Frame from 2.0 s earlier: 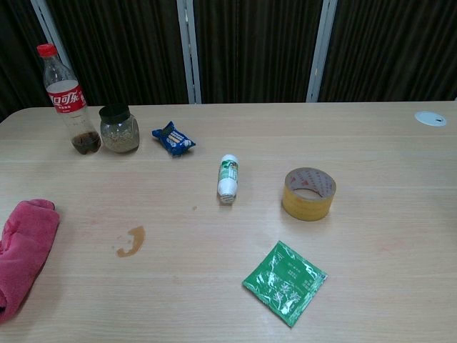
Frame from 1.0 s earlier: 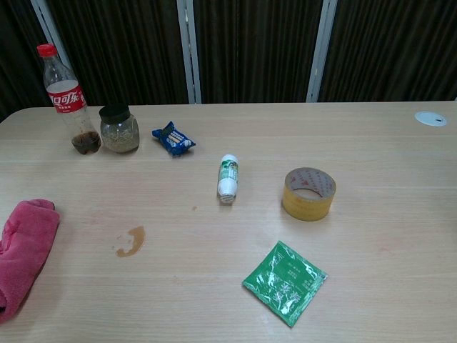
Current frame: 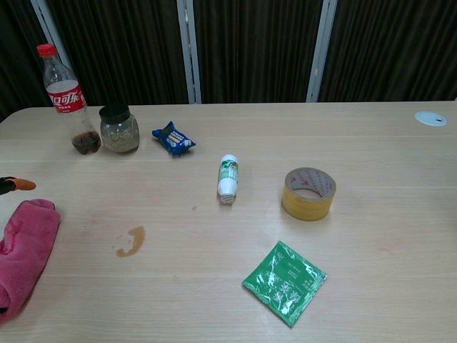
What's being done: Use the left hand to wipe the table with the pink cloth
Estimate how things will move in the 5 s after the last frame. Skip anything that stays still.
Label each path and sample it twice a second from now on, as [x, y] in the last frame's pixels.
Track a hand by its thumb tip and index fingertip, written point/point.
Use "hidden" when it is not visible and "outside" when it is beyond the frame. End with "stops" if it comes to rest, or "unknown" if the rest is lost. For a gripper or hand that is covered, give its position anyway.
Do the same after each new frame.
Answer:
pink cloth: [21, 259] [19, 262] [33, 254] [104, 210] [139, 232] [116, 232] [57, 210] [53, 208] [112, 221] [169, 244] [169, 246]
left robot hand: [0, 243]/[36, 186] [16, 254]/[26, 219] [34, 232]/[33, 210] [96, 192]/[90, 171] [133, 218]/[127, 197] [100, 225]/[96, 205] [50, 206]/[44, 187] outside [121, 224]/[114, 204] [156, 244]/[149, 222] [152, 245]/[145, 225]

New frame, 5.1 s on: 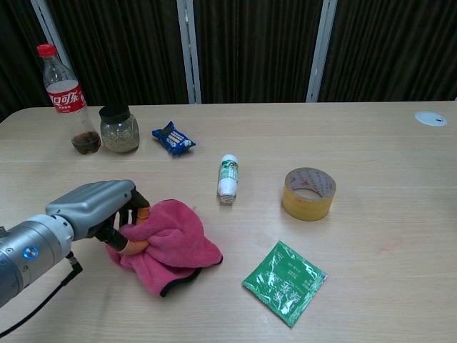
pink cloth: [166, 244] [95, 224] [50, 210] [78, 212] [134, 222] [139, 214] [91, 198] [47, 156] [36, 160] [47, 187] [51, 197]
left robot hand: [148, 244]/[141, 224] [69, 218]/[61, 200] [19, 202]/[11, 185] [52, 207]/[43, 190] [117, 221]/[108, 203] [123, 213]/[114, 197] [69, 192]/[58, 177] [24, 143]/[11, 126] [10, 144]/[1, 126] [19, 163]/[19, 137] outside

